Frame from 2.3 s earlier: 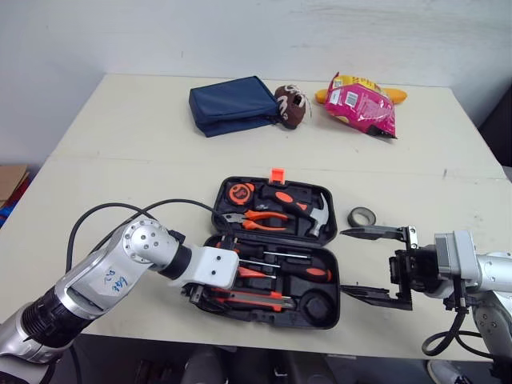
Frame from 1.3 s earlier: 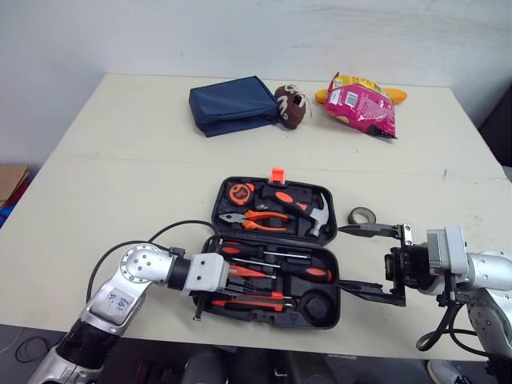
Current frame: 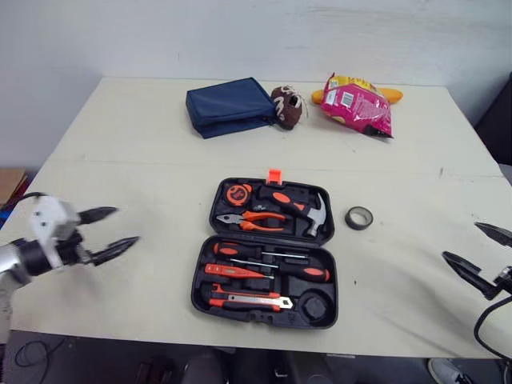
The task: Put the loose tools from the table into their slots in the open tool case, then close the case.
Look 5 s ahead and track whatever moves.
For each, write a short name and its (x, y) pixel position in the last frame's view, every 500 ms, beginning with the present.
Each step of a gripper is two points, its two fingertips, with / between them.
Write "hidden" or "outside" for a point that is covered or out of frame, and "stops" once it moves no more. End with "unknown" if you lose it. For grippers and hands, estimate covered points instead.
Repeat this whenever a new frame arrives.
black tape roll: (358, 218) (358, 218) (355, 216) (355, 216) (355, 216) (357, 208) (324, 275) (314, 299) (313, 303) stops
left gripper: (118, 209)/(140, 238) (46, 223)/(80, 242) (142, 186)/(165, 221) (222, 205)/(234, 253) (238, 215)/(243, 266) (238, 225)/(240, 280) (242, 246)/(239, 308) (233, 254)/(230, 313) (227, 254)/(226, 310) (224, 255)/(224, 309) (221, 252)/(222, 307)
right gripper: (474, 223)/(442, 253) (510, 234)/(482, 261) (407, 200)/(392, 235) (362, 206)/(358, 240) (354, 213)/(350, 238) (356, 213)/(353, 224) (327, 281)/(327, 292) (319, 305)/(319, 316) (318, 308)/(317, 319) (312, 301)/(325, 326) (304, 308)/(308, 317)

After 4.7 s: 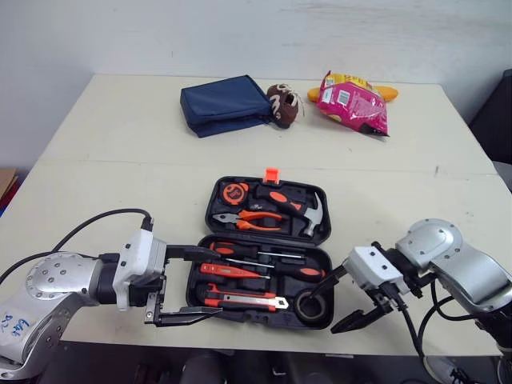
black tape roll: (310, 306) (310, 306) (310, 306) (309, 300) (309, 291) (309, 282) (309, 280) (309, 280) (309, 280) (309, 280) (316, 254)
black plastic tool case: (263, 252) (263, 252) (263, 252) (263, 248) (263, 240) (263, 233) (263, 231) (263, 230) (262, 230) (262, 230) (267, 207)
left gripper: (222, 255)/(223, 310) (215, 246)/(219, 297) (198, 229)/(209, 269) (197, 220)/(208, 250) (206, 217)/(212, 236) (216, 215)/(215, 223) (220, 209)/(218, 215) (222, 203)/(219, 208) (224, 197)/(221, 201) (226, 195)/(223, 200) (226, 182)/(225, 186)
right gripper: (309, 297)/(331, 331) (304, 299)/(306, 306) (305, 271)/(307, 276) (308, 252)/(309, 257) (311, 241)/(312, 246) (314, 229)/(315, 235) (315, 221)/(316, 226) (317, 213)/(317, 218) (318, 205)/(317, 210) (318, 203)/(318, 210) (317, 188)/(317, 193)

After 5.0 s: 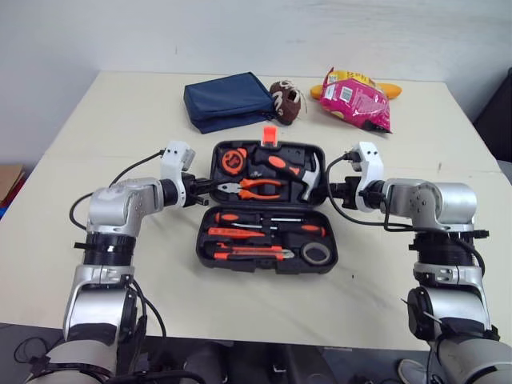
black plastic tool case: (267, 207) (267, 194) (269, 225) (271, 232) (271, 233) (267, 222) (269, 219) (266, 219) stops
left gripper: (226, 182)/(225, 186) (208, 166)/(211, 173) (194, 189)/(203, 201) (183, 176)/(187, 182) (203, 188)/(203, 192) (218, 214)/(218, 218) (217, 212)/(218, 215) (286, 201)/(287, 206) (286, 206)/(288, 210) (286, 211)/(288, 214) (269, 204)/(272, 211)
right gripper: (317, 188)/(317, 193) (325, 174)/(322, 179) (340, 199)/(326, 208) (342, 256)/(338, 262) (325, 272)/(325, 277) (309, 230)/(309, 234) (314, 209)/(314, 213) (314, 209)/(313, 213) (307, 223)/(306, 227) (301, 237)/(300, 241) (321, 218)/(318, 226)

